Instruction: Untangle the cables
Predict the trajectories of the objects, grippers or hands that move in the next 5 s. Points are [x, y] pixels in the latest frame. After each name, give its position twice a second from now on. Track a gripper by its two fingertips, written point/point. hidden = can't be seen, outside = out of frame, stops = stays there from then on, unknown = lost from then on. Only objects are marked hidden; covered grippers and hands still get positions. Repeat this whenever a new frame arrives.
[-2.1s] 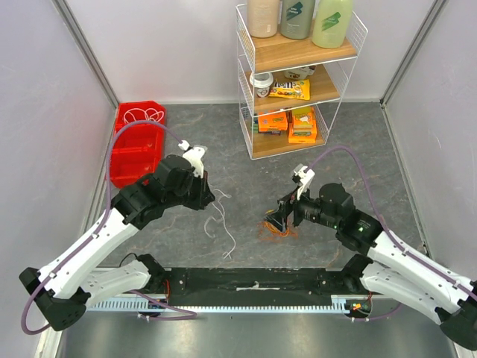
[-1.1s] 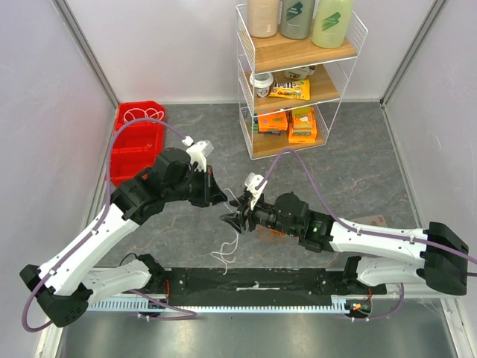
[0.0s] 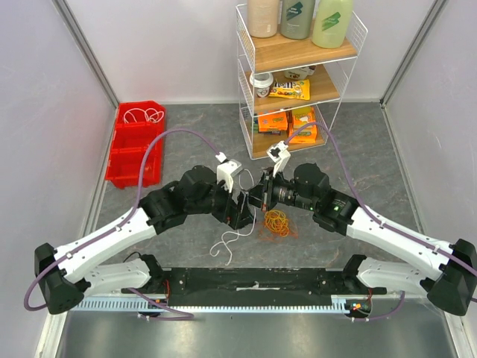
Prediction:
white cable: [238, 222] [239, 218] [238, 216] [239, 212] [240, 208] [232, 202] [214, 188] [173, 132] hidden [141, 113] [145, 115]
robot's left gripper: [237, 206]/[254, 218] [239, 199]/[256, 213] [248, 206]/[260, 216] [253, 208]/[254, 210] [245, 205]/[256, 212] [251, 208]/[251, 208] [213, 169]/[213, 169] [160, 114]/[160, 114] [142, 90]/[142, 90] [126, 93]/[126, 93] [144, 109]/[144, 109]
robot's right gripper: [240, 197]/[240, 197] [245, 196]/[245, 196] [244, 193]/[244, 193] [246, 191]/[246, 191] [247, 191]/[247, 191] [247, 191]/[247, 191] [267, 186]/[289, 181] [278, 196]/[301, 191] stops

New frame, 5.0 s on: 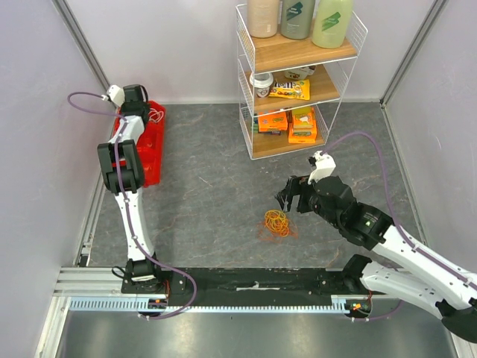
yellow cable: [277, 222] [277, 222] [277, 222] [277, 222] [277, 222] [277, 222] [278, 221] [271, 219] [256, 215] [241, 211] [239, 216]
thin orange cable: [272, 230] [272, 230] [272, 230] [272, 230] [272, 230] [272, 230] [271, 231] [254, 224] [225, 210] [195, 195] [180, 184]
thin orange cable: [282, 230] [282, 230] [282, 230] [282, 230] [282, 230] [282, 230] [284, 230] [299, 225] [323, 217] [346, 208] [351, 214]
robot's left gripper: [143, 109]/[143, 109] [148, 108]/[148, 108] [144, 114]/[146, 104] [131, 106]/[136, 92] [213, 165]/[225, 156] [251, 234]/[263, 234] [255, 233]/[265, 233] [250, 201]/[250, 201] [202, 166]/[202, 166] [179, 170]/[179, 170] [160, 165]/[160, 165]
robot's right gripper: [277, 194]/[299, 190] [278, 194]/[300, 190] [279, 195]/[300, 191] [281, 199]/[302, 195] [277, 218]/[296, 214] [291, 232]/[302, 232] [294, 233]/[295, 233] [315, 201]/[315, 201] [374, 189]/[374, 189] [437, 192]/[437, 192] [461, 195]/[461, 195]

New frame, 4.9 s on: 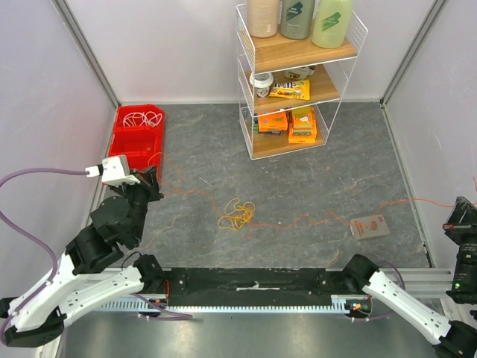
thin orange cable: [182, 186] [176, 182] [143, 175] [116, 177] [125, 178] [144, 177] [128, 170] [118, 165] [109, 157] [106, 154] [111, 152]
thin orange cable: [352, 216] [349, 211] [338, 201] [332, 200] [313, 202] [265, 217] [235, 226] [215, 227] [209, 224] [208, 222] [237, 209]
robot's left gripper: [155, 166]/[155, 166] [150, 162]/[150, 162] [104, 157]/[104, 157] [47, 159]/[47, 159] [57, 158]/[57, 158] [104, 147]/[104, 147] [88, 142]/[88, 142] [84, 140]/[84, 140] [75, 129]/[75, 129] stops
robot's right gripper: [462, 196]/[462, 196] [476, 194]/[476, 194] [474, 193]/[474, 193] outside [452, 187]/[452, 187] [339, 188]/[339, 188] [304, 193]/[326, 192] [216, 233]/[229, 215] [196, 232]/[209, 216] [194, 223]/[204, 213] [207, 209]/[207, 209]

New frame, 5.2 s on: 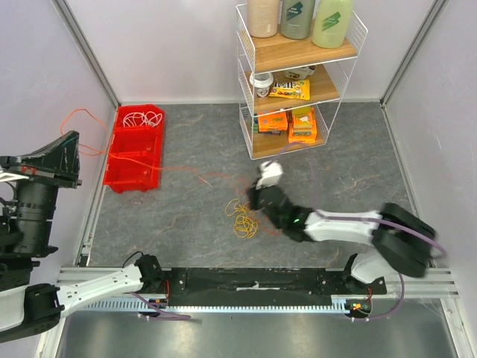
thin orange cable: [113, 151] [142, 158] [178, 157] [207, 171] [220, 173] [224, 182] [233, 193] [249, 207] [263, 213] [260, 218] [258, 218]
thin orange cable: [250, 203] [316, 211] [313, 199] [300, 189] hidden hidden [300, 189] stops
robot's left gripper: [77, 130]/[77, 130] [119, 131]/[119, 131] [159, 137]/[159, 137] [200, 151]/[200, 151] [214, 160]/[214, 160] [214, 162]/[214, 162] [223, 168]/[223, 168] [247, 202]/[247, 202] [202, 180]/[219, 189] [243, 196]/[249, 225] [255, 192]/[260, 224]
robot's right gripper: [247, 188]/[247, 188] [334, 180]/[334, 180] [308, 183]/[331, 183] [243, 202]/[257, 185] [221, 210]/[228, 193] [221, 205]/[223, 201] [232, 210]/[232, 210] [247, 203]/[247, 203] [264, 211]/[264, 211] [254, 216]/[254, 216] [249, 203]/[249, 203]

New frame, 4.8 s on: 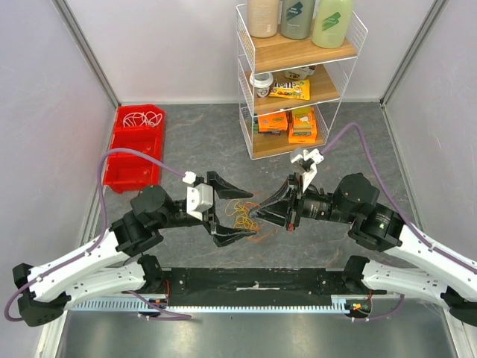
thin orange cable: [258, 221] [258, 213] [269, 219] [252, 220] [251, 209] [256, 210] [250, 206] [249, 193] [186, 151] [160, 147] [142, 145]
robot's left gripper: [253, 196]/[257, 229] [260, 189]/[269, 215] [265, 202]/[265, 203] [260, 200]/[264, 210] [249, 192]/[258, 216] [253, 189]/[262, 201] [257, 192]/[257, 192] [246, 185]/[246, 185] [173, 123]/[173, 123] [133, 115]/[133, 115] [129, 128]/[129, 128]
robot's right gripper: [250, 211]/[250, 211] [243, 194]/[243, 194] [240, 189]/[240, 189] [243, 191]/[243, 191] [244, 188]/[244, 188] [247, 181]/[247, 181] [246, 181]/[246, 181] [255, 183]/[281, 178] [304, 204]/[326, 200] [308, 199]/[331, 195] [319, 195]/[342, 192]

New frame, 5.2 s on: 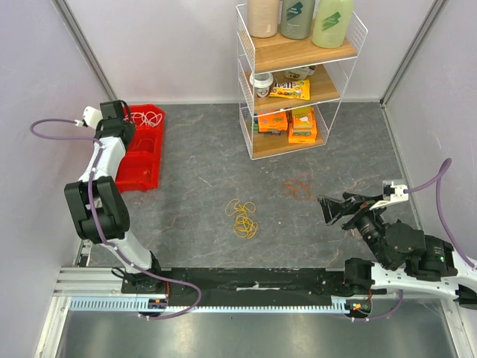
thin orange cable: [300, 189] [300, 189] [300, 189] [300, 189] [297, 187] [291, 184] [282, 184] [305, 193] [295, 190] [300, 189] [307, 183]
robot's left gripper: [128, 132]/[128, 132] [130, 147]/[134, 134] [174, 159]/[183, 145] [239, 229]/[248, 229] [260, 239]/[269, 243] [238, 226]/[248, 233] [222, 208]/[234, 215] [244, 217]/[259, 228] [274, 221]/[282, 233] [264, 233]/[264, 233] [233, 228]/[233, 228]
robot's right gripper: [319, 195]/[342, 193] [303, 201]/[328, 196] [298, 192]/[325, 193] [315, 191]/[325, 193] [312, 186]/[314, 186] [299, 168]/[299, 168] [300, 152]/[300, 152] [307, 149]/[307, 149] [307, 150]/[307, 150] [348, 139]/[348, 139] [409, 145]/[409, 145]

